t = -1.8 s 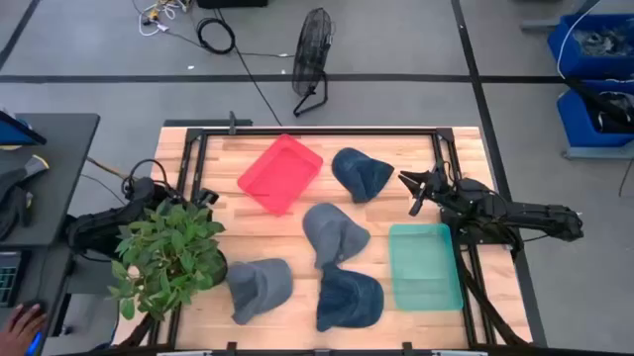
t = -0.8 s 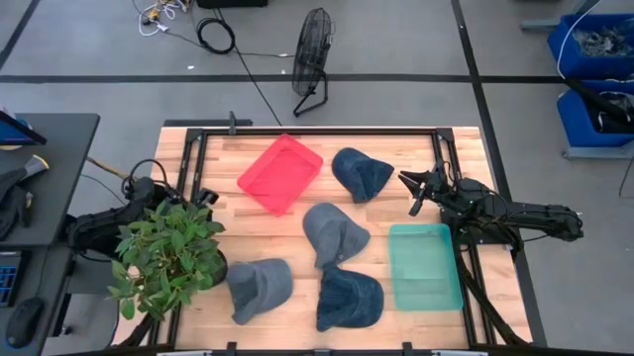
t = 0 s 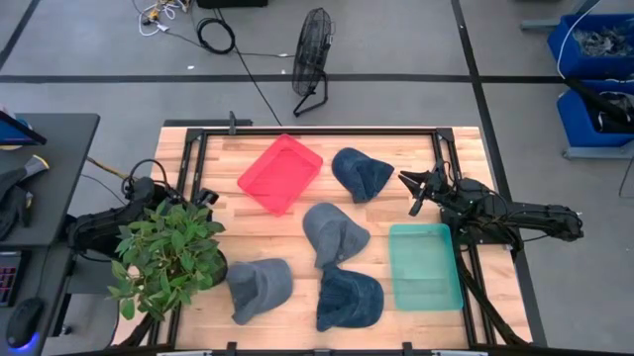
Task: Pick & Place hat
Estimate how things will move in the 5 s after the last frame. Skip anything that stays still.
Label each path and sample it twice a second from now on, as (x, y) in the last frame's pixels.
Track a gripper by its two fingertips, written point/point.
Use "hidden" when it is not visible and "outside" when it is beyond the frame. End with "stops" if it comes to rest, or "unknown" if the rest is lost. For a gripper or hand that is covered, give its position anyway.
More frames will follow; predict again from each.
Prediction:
robot's left gripper: (212, 233)/(204, 244) (212, 233)/(204, 244) (212, 233)/(204, 244) (212, 233)/(204, 244) (212, 233)/(204, 244) (212, 233)/(203, 244) (214, 227)/(207, 239) (225, 194)/(223, 208) (230, 162)/(234, 173) (247, 158)/(251, 168) (257, 161)/(261, 171)

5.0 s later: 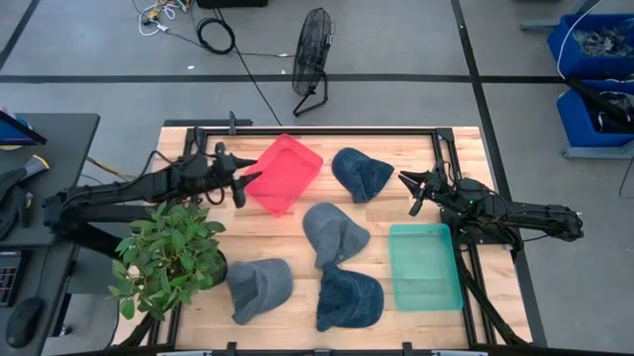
robot's left gripper: (257, 161)/(261, 171) (257, 162)/(262, 171) (262, 165)/(266, 174) (264, 170)/(267, 180) (261, 201)/(260, 211) (258, 228)/(254, 239) (258, 234)/(252, 244) (260, 232)/(255, 243) (261, 234)/(256, 244) (266, 228)/(262, 238) (274, 209)/(273, 220)
robot's right gripper: (398, 175)/(400, 172) (398, 175)/(400, 172) (398, 175)/(400, 172) (398, 175)/(400, 172) (398, 175)/(400, 172) (399, 175)/(401, 171) (399, 175)/(401, 171) (406, 176)/(406, 172) (423, 156)/(424, 153) (427, 155)/(427, 151) (383, 168)/(386, 160)

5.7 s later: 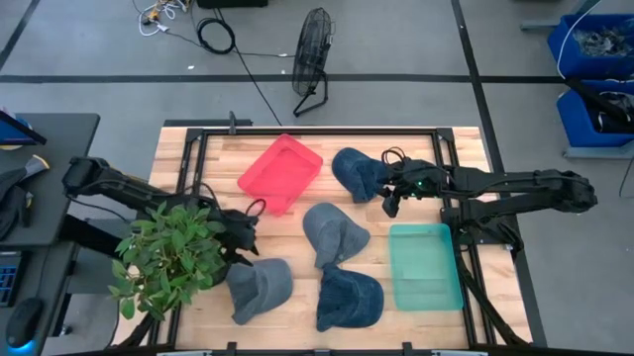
gray cap: (259, 289) (263, 287) (268, 284) (273, 246) (279, 199) (281, 169) (279, 165) (277, 161) (282, 166) (287, 170) (283, 174)
robot's left gripper: (259, 256)/(253, 266) (262, 268)/(255, 277) (263, 267)/(263, 267) (287, 218)/(287, 218) (278, 162)/(278, 162) (274, 161)/(274, 162) (276, 152)/(276, 153) (271, 152)/(271, 152) (282, 159)/(282, 159) (281, 158)/(281, 161) (281, 156)/(283, 165)

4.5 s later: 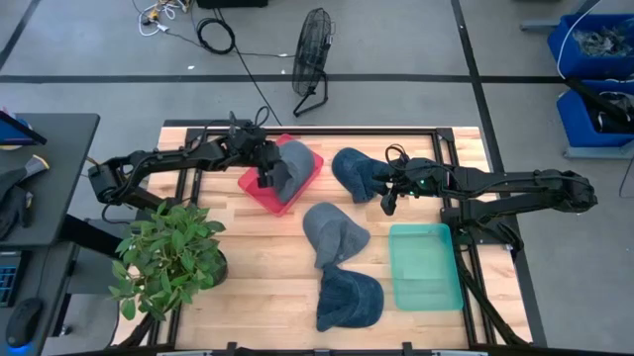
dark blue denim cap: (362, 174) (362, 174) (362, 174) (362, 174) (361, 174) (360, 172) (363, 171) (374, 178) (395, 235) (419, 269) (432, 268)
robot's left gripper: (281, 158)/(281, 161) (281, 156)/(283, 165) (291, 164)/(292, 172) (296, 162)/(297, 171) (297, 160)/(298, 169) (297, 160)/(298, 169) (294, 164)/(295, 173) stops
robot's right gripper: (368, 186)/(372, 178) (368, 186)/(372, 177) (371, 176)/(376, 168) (363, 166)/(369, 158) (366, 167)/(369, 158) (361, 169)/(363, 159) (365, 165)/(366, 164) (379, 166)/(379, 166) (409, 234)/(409, 234) (433, 266)/(433, 266) (444, 266)/(444, 266)

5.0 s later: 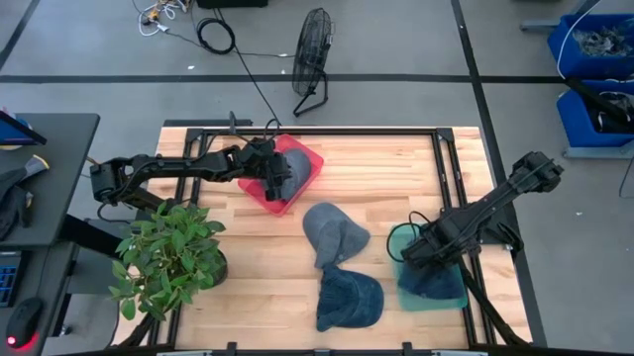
dark blue denim cap: (432, 268) (428, 261) (427, 259) (424, 260) stops
robot's left gripper: (291, 168)/(291, 176) (291, 168)/(291, 176) (291, 168)/(291, 176) (291, 168)/(291, 176) (291, 168)/(291, 176) (291, 169)/(292, 177) (298, 190)/(298, 199) (322, 207)/(323, 215) (335, 227)/(336, 235) (330, 224)/(330, 229) (324, 229)/(324, 229)
robot's right gripper: (444, 266)/(444, 266) (439, 257)/(439, 257) (435, 253)/(436, 253) (431, 250)/(433, 250) (429, 251)/(435, 247) (423, 253)/(427, 251) (380, 240)/(382, 238) (383, 230)/(388, 225) stops

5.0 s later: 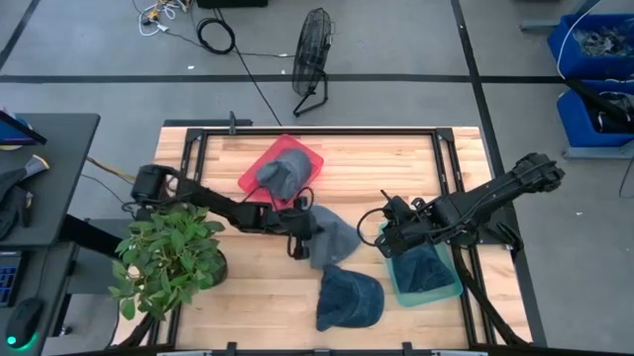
gray cap: (328, 236) (325, 232) (321, 227) (312, 213) (277, 170) (277, 166) (279, 173) (283, 176) stops
robot's left gripper: (324, 229)/(324, 229) (318, 219)/(319, 229) (311, 215)/(312, 221) (308, 208)/(308, 208) (279, 166)/(279, 166) (269, 157)/(269, 157) (270, 168)/(270, 168) (289, 167)/(289, 168) (285, 162)/(285, 164) (289, 165)/(288, 175) (292, 171)/(291, 181)
robot's right gripper: (383, 230)/(388, 225) (382, 230)/(388, 225) (383, 230)/(388, 225) (383, 230)/(388, 225) (383, 230)/(388, 225) (382, 230)/(388, 224) (381, 226)/(387, 220) (379, 226)/(385, 220) (378, 227)/(384, 221) (369, 231)/(374, 225) (349, 278)/(354, 272)

